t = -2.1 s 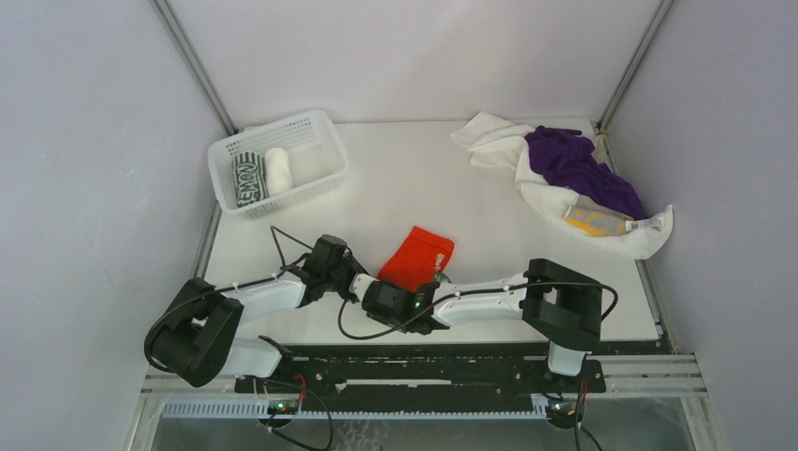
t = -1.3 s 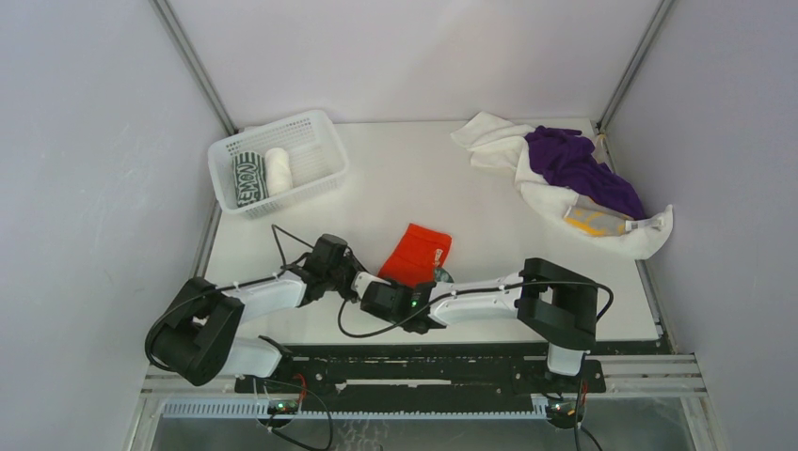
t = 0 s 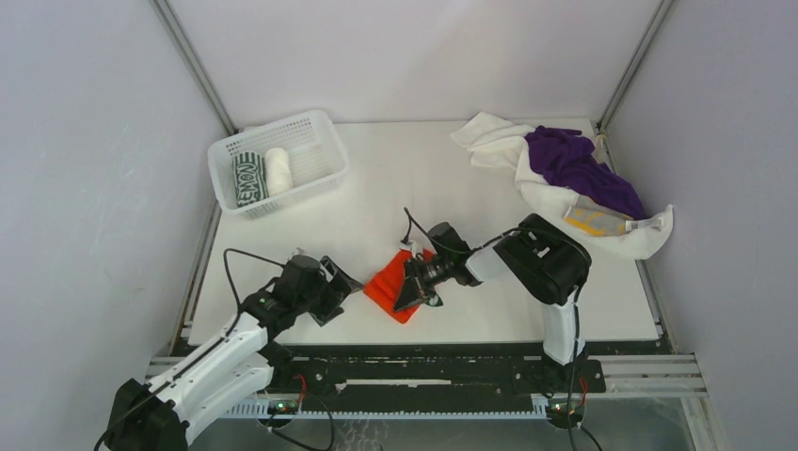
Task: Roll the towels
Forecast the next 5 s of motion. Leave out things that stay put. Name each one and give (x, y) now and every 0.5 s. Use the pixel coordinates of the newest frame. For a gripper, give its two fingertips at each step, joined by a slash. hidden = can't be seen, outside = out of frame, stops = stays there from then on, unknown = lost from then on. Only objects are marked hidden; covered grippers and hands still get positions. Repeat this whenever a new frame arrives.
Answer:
robot's left gripper: (343, 308)/(362, 286) (355, 304)/(373, 285) (368, 294)/(375, 288) (365, 295)/(365, 295) (359, 297)/(359, 297) (360, 297)/(360, 297) (342, 291)/(360, 277) (342, 300)/(360, 280) (359, 301)/(377, 281) (374, 297)/(389, 281) (380, 293)/(387, 288)
robot's right gripper: (394, 309)/(394, 309) (395, 305)/(396, 306) (397, 304)/(397, 304) (387, 300)/(395, 297) (382, 323)/(393, 306) (382, 321)/(385, 313) (390, 309)/(391, 308) (396, 306)/(397, 306) stops

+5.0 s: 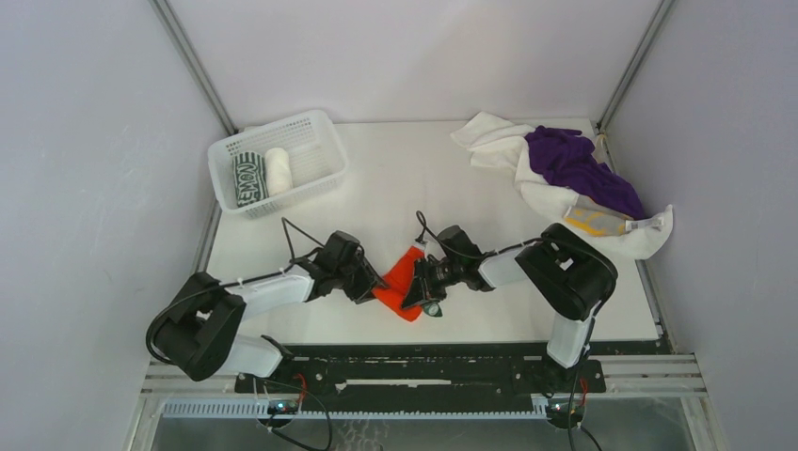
robot's left gripper: (379, 294)/(388, 286) (361, 296)/(378, 279) (372, 300)/(386, 284) (375, 298)/(388, 282) (371, 299)/(380, 286) (380, 293)/(388, 284) (383, 292)/(390, 284) (384, 292)/(392, 283) (384, 292)/(392, 283) (382, 292)/(391, 283) (348, 302)/(364, 284)
robot's right gripper: (402, 306)/(404, 306) (403, 305)/(404, 306) (402, 305)/(404, 305) (403, 305)/(404, 305) (402, 304)/(404, 305) (403, 304)/(405, 305) (405, 296)/(418, 296) (397, 306)/(410, 292) (408, 314)/(418, 297) (412, 309)/(418, 298) (392, 313)/(395, 308)

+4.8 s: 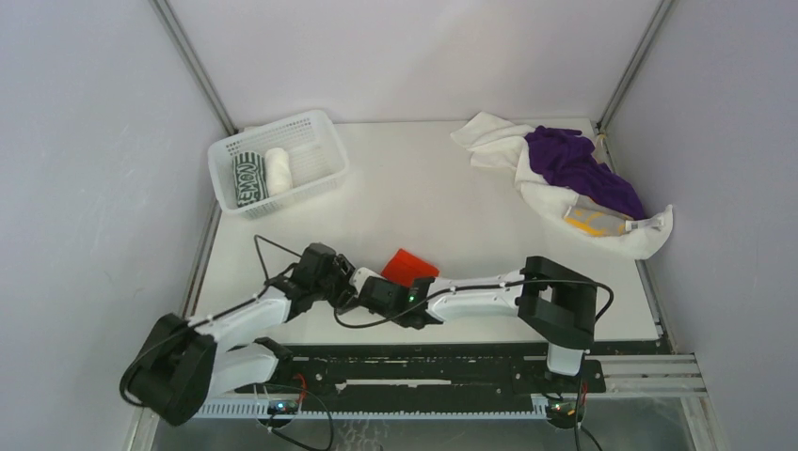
red towel: (401, 282) (390, 290) (392, 291) (394, 291) (398, 289) (402, 286) (403, 285) (396, 287) (387, 290) (384, 292) (382, 294)
robot's left gripper: (362, 300)/(374, 286) (339, 300)/(354, 280) (350, 307)/(366, 287) (363, 302)/(377, 287) (370, 298)/(383, 286) (374, 296)/(389, 284) (376, 295)/(392, 283) (371, 296)/(391, 281) (334, 291)/(355, 269) (346, 304)/(362, 282) (358, 299)/(370, 282)
robot's right gripper: (400, 310)/(404, 304) (386, 312)/(389, 310) (389, 310)/(391, 310) (391, 308)/(393, 310) (393, 304)/(406, 302) (397, 307)/(411, 289) (402, 316)/(411, 296) (406, 306)/(410, 297) (389, 304)/(393, 297) (383, 302)/(387, 300) (382, 304)/(385, 305)

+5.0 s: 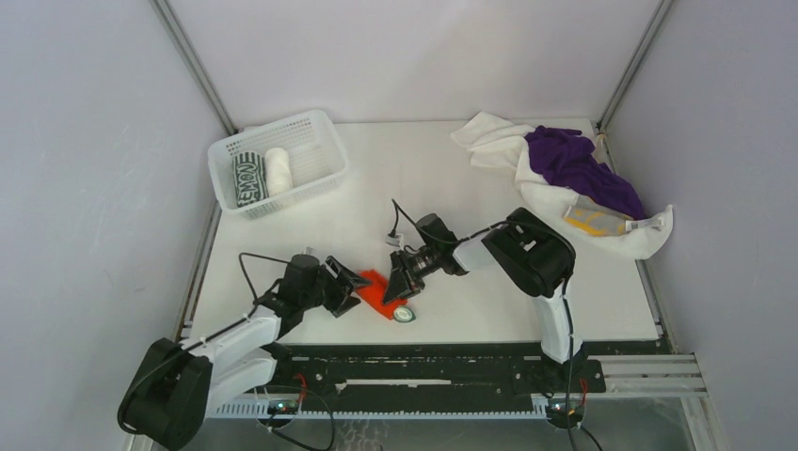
red towel: (382, 294) (383, 294) hidden (375, 298) (378, 296) (379, 295) (379, 295) (378, 293) (358, 242) (332, 176) (312, 152)
robot's left gripper: (359, 299)/(370, 282) (362, 297)/(370, 285) (362, 295)/(372, 284) (359, 298)/(373, 281) (359, 305)/(375, 286) (359, 302)/(373, 282) (369, 302)/(381, 287) (374, 298)/(382, 289) (355, 258)/(364, 252) (326, 170)/(335, 164) (309, 145)/(317, 140)
robot's right gripper: (383, 304)/(386, 305) (386, 301)/(399, 294) (384, 315)/(397, 293) (388, 312)/(396, 297) (384, 311)/(391, 300) (381, 311)/(389, 302) (381, 312)/(389, 304) (380, 312)/(391, 301) (398, 273)/(419, 256) (438, 265)/(467, 249) (444, 265)/(473, 251)

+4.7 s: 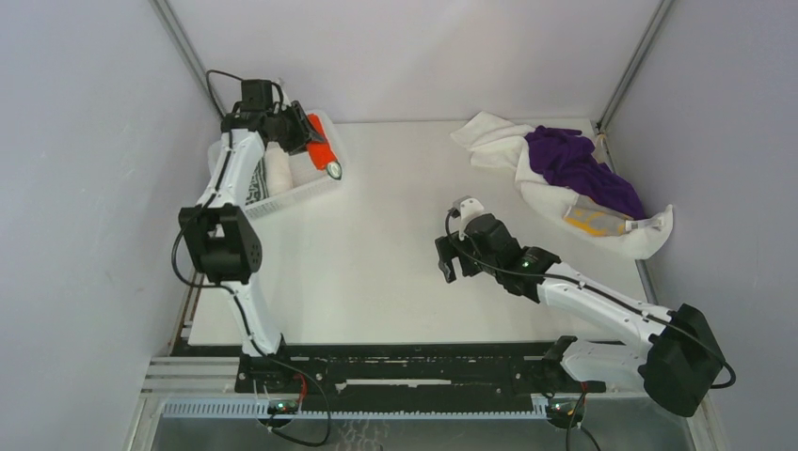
red towel: (319, 143) (306, 160) (297, 170) (292, 175) stops
robot's left gripper: (315, 146)/(324, 141) (307, 163)/(315, 157) (290, 182)/(301, 177) (281, 188)/(300, 181) (276, 181)/(297, 173) (273, 165)/(300, 156) (248, 209)/(288, 198) (238, 239)/(277, 228) (246, 228)/(285, 216) stops
robot's right gripper: (442, 264)/(471, 249) (446, 263)/(475, 250) (447, 264)/(475, 251) (446, 266)/(474, 252) (446, 266)/(474, 252) (456, 247)/(489, 236) (504, 197)/(546, 199) (562, 189)/(594, 209) (583, 175)/(607, 195) (594, 167)/(607, 180) (602, 168)/(602, 168)

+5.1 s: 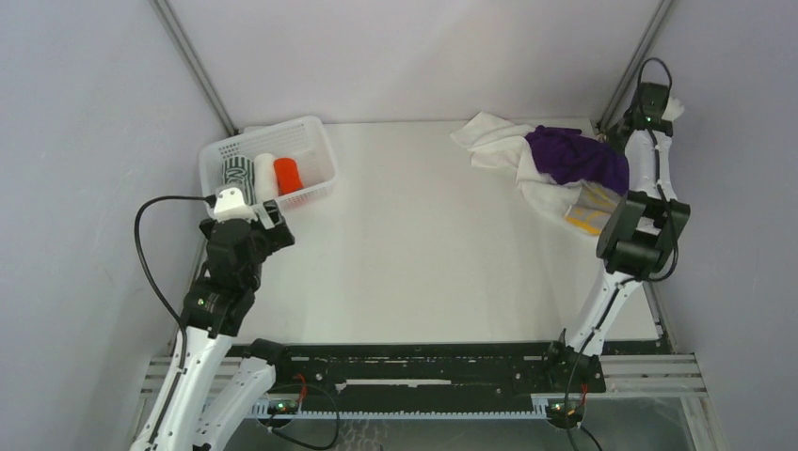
purple towel: (577, 158) (546, 130) (440, 214) (416, 254) (416, 254) (416, 255) (411, 258) (407, 261) (402, 262) (397, 264) (391, 273)
robot's left gripper: (241, 229)/(281, 217) (233, 231)/(273, 218) (260, 239)/(297, 230) (297, 261)/(328, 248) (308, 264)/(324, 255) (318, 260)/(331, 254) (328, 259)/(328, 259) (311, 260)/(311, 260) (309, 265)/(309, 265) (292, 265)/(292, 265) (282, 257)/(282, 257)
robot's right gripper: (611, 145)/(611, 145) (554, 82)/(555, 82) (484, 156)/(499, 158) (508, 233)/(535, 240) (495, 247)/(522, 252) (492, 246)/(519, 251) (490, 247)/(517, 252) (484, 274)/(502, 278) (470, 275)/(483, 278) (482, 255)/(482, 255) (491, 214)/(515, 215)

